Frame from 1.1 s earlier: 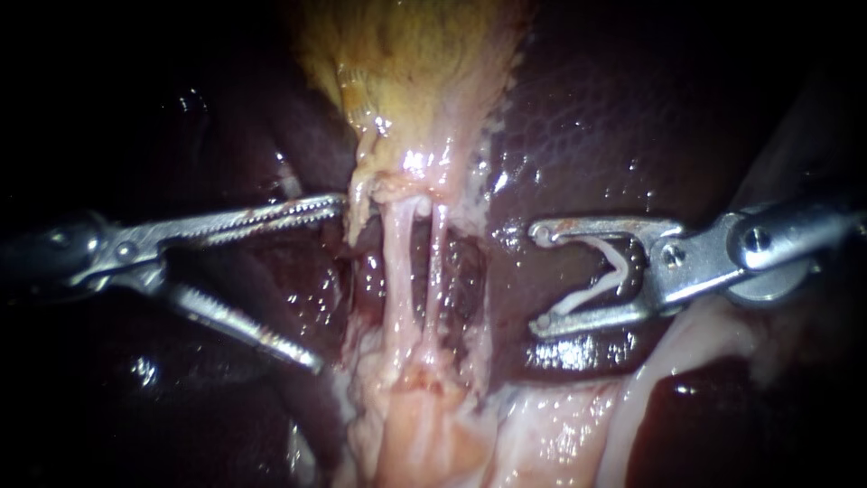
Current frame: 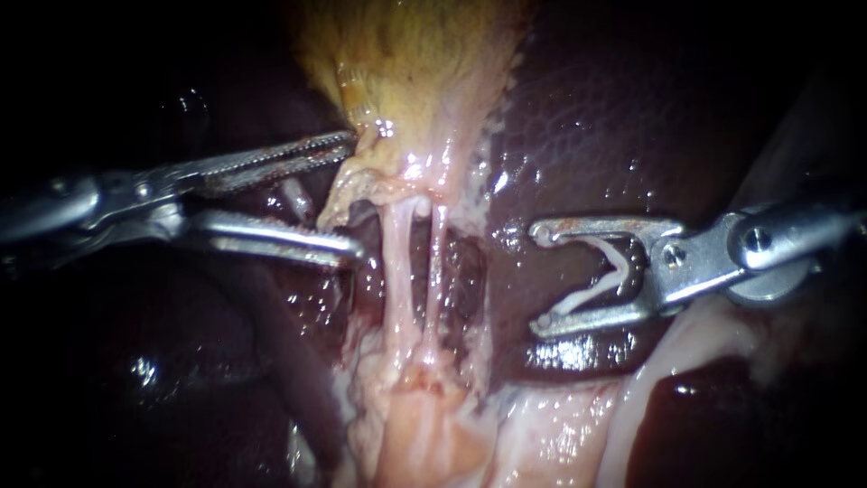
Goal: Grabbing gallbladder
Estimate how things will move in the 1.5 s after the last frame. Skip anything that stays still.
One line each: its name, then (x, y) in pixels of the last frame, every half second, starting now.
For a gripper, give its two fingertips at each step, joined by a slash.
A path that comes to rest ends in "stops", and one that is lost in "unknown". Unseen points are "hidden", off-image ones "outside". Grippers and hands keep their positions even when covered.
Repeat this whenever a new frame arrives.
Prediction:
yellow gallbladder: (413, 81) (412, 79) (406, 78) (396, 73)
left gripper: (354, 140)/(364, 251) (359, 164)/(365, 182) (331, 145)/(343, 160) (289, 104)/(301, 119)

